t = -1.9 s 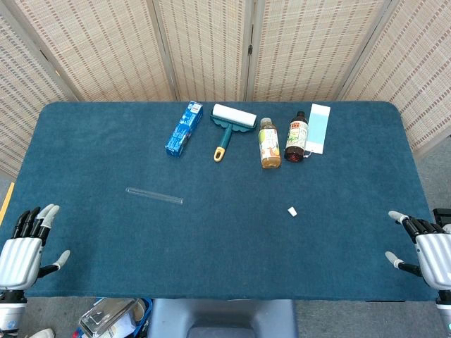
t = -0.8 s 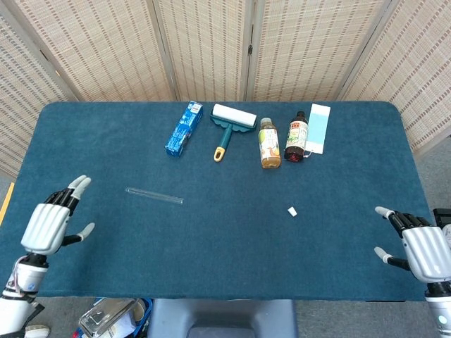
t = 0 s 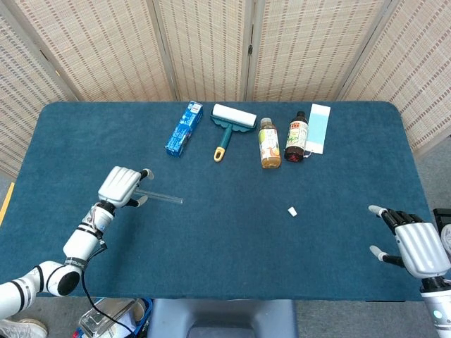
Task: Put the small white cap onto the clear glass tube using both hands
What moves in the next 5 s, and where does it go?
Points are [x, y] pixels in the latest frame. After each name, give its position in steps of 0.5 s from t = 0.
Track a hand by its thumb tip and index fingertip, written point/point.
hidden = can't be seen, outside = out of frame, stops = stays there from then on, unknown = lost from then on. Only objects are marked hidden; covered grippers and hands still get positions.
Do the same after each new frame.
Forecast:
clear glass tube: [154, 196] [154, 196] [154, 196] [154, 196] [155, 196] [148, 193] [141, 193] stops
left robot hand: [146, 197]/[151, 177] [154, 199]/[158, 183] [157, 199]/[160, 188] [159, 200]/[161, 191] [159, 200]/[160, 191] [153, 197]/[154, 188] [147, 198]/[148, 189] stops
right robot hand: [371, 247]/[370, 207] [371, 246]/[371, 206] [374, 246]/[373, 206] [375, 246]/[375, 206] [376, 245]/[376, 205] [365, 227]/[354, 200] [335, 213]/[320, 198] [306, 208]/[294, 201] [300, 211]/[290, 205] [301, 215]/[290, 209] [308, 217]/[297, 207]

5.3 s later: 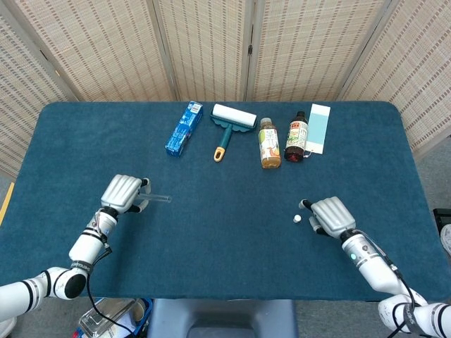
clear glass tube: [141, 196] [143, 197] [143, 198] [142, 198] [142, 196] [146, 191] [165, 191] [181, 194] [186, 195] [187, 195] [190, 196]
small white cap: [297, 219] [297, 219] [297, 219] [297, 219] [296, 216] [289, 207] [263, 189] [240, 189] [227, 190] [223, 190] [220, 190]
left robot hand: [147, 201]/[148, 192] [149, 202]/[150, 193] [149, 202]/[150, 194] [148, 202]/[150, 194] [148, 201]/[149, 192] [153, 196]/[154, 187] [173, 195]/[174, 185] [189, 197]/[190, 187] [193, 199]/[194, 189] [194, 199]/[195, 189] [196, 200]/[197, 190]
right robot hand: [311, 219]/[301, 206] [312, 232]/[303, 205] [305, 228]/[300, 211] [298, 223]/[296, 213] [296, 220]/[295, 211] [289, 211]/[288, 202] [264, 194]/[262, 183] [241, 194]/[239, 184] [229, 194]/[227, 184] [225, 195]/[223, 184] [222, 195]/[220, 184]

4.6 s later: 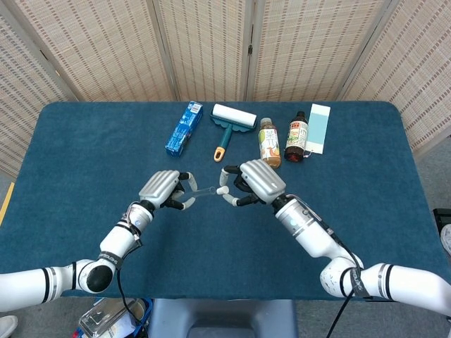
small white cap: [223, 190] [220, 190] [218, 191] [215, 192] [214, 192] [216, 192] [216, 192] [209, 194] [213, 203] [215, 208] [215, 207]
left robot hand: [194, 199]/[195, 189] [197, 200]/[197, 190] [197, 201]/[198, 191] [198, 201]/[199, 192] [198, 201]/[199, 192] [197, 200]/[198, 191] [194, 200]/[194, 190] [185, 199]/[185, 189] [188, 204]/[190, 195] [191, 207]/[192, 199] [191, 208]/[193, 198]
right robot hand: [225, 195]/[223, 184] [221, 195]/[220, 184] [219, 196]/[217, 185] [217, 197]/[215, 186] [215, 197]/[213, 187] [215, 201]/[212, 186] [218, 203]/[212, 180] [233, 199]/[224, 168] [256, 196]/[249, 165] [261, 194]/[254, 164] [262, 193]/[255, 163]

